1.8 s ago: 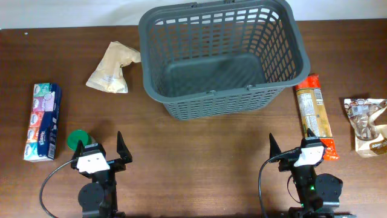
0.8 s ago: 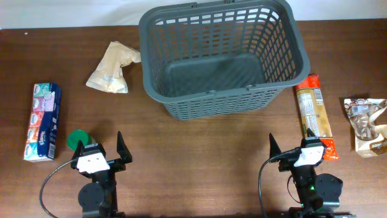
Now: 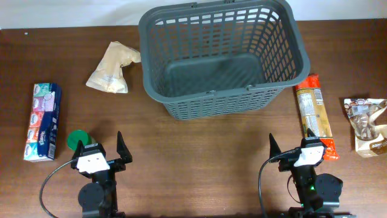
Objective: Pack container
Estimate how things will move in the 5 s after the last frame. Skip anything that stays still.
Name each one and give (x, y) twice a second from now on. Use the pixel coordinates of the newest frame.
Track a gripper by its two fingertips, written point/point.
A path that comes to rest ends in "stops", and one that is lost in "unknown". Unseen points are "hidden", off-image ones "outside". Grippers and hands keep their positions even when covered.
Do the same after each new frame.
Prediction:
robot's right gripper: (272, 135)/(304, 130) (272, 135)/(304, 130) (272, 135)/(304, 130) (272, 134)/(303, 130) (314, 102)/(351, 109) (357, 76)/outside (349, 86)/outside (324, 101)/(352, 103) (310, 106)/(336, 110) (308, 104)/(335, 108) (302, 116)/(328, 120)

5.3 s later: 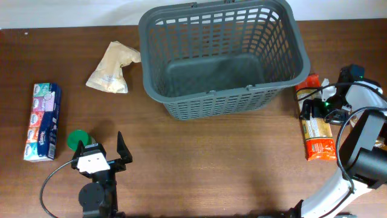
orange spaghetti packet: (316, 117) (316, 117) (317, 116) (320, 112) (343, 78) (351, 33) (319, 26) (271, 44) (224, 62) (216, 75) (218, 88)
robot's right gripper: (301, 118)/(327, 122) (302, 116)/(328, 120) (315, 116)/(316, 116) (315, 116)/(317, 117) (342, 75)/(344, 75) (368, 24)/(369, 24) (252, 9)/(253, 8) (229, 33)/(230, 32) (218, 65)/(219, 64) (227, 76)/(227, 75) (222, 82)/(227, 69)

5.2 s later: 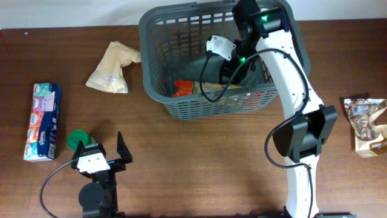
brown and cream printed bag: (368, 127) (368, 127) (368, 127) (368, 127) (368, 127) (368, 127) (367, 126) (364, 125) (361, 99) (363, 47) (307, 23)
robot's right gripper: (220, 79)/(226, 65) (262, 17)/(297, 10) (349, 34)/(386, 45) (355, 80)/outside (361, 110)/outside (348, 114)/(375, 122) (344, 115)/(369, 121) (350, 121)/(351, 121) (341, 100)/(343, 101) (367, 25)/(370, 25) (275, 1)/(278, 0)

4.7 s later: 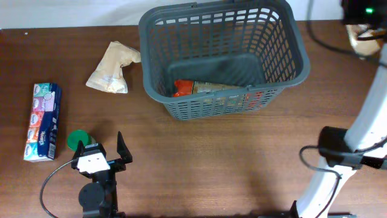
brown and cream printed bag: (364, 24) (268, 22) (247, 43) (237, 66) (223, 71) (216, 69) stops
robot's left gripper: (86, 141)/(119, 133) (86, 141)/(119, 133) (86, 141)/(119, 133) (86, 141)/(119, 133) (86, 141)/(119, 133) (86, 141)/(119, 133) (86, 141)/(119, 133) (86, 141)/(119, 133) (86, 141)/(119, 133) (86, 139)/(119, 132) (71, 146)/(107, 135)
robot's right gripper: (346, 1)/(349, 1) (248, 11)/(251, 10) (231, 45)/(233, 43) (229, 69)/(231, 68) (218, 75)/(241, 61) (220, 48)/(246, 33) (307, 16)/(346, 21) (377, 27)/outside outside stops

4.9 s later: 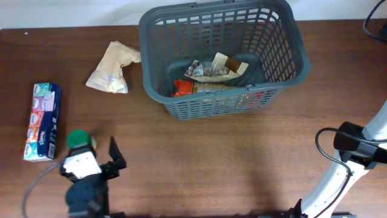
beige plastic pouch: (112, 68) (112, 68) (112, 68) (112, 68) (112, 68) (112, 68) (112, 68) (112, 68) (112, 68) (114, 70) (116, 78)
robot's left gripper: (78, 148)/(112, 138) (79, 139)/(115, 135) (80, 145)/(116, 143) (79, 122)/(113, 118) (81, 87)/(114, 91) (81, 56)/(112, 64) (94, 55)/(121, 66) (99, 56)/(123, 67) (105, 57)/(128, 66) (110, 66)/(132, 73) (110, 78)/(133, 82)

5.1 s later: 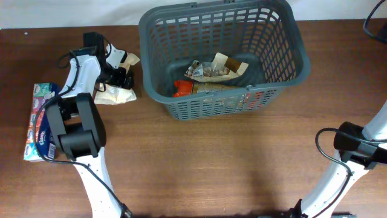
beige plastic pouch: (117, 79) (119, 85) (124, 87) (121, 84) (118, 82) (117, 83) (117, 84) (117, 84) (117, 84) (118, 83) (119, 81)
robot's left gripper: (110, 81)/(133, 85) (112, 89)/(134, 90) (126, 91)/(126, 91) (127, 91)/(127, 91) (121, 71)/(121, 71) (100, 58)/(110, 57) (100, 46)/(127, 52) (118, 65)/(141, 71) (116, 73)/(138, 79) (115, 72)/(137, 79) (126, 75)/(126, 75)

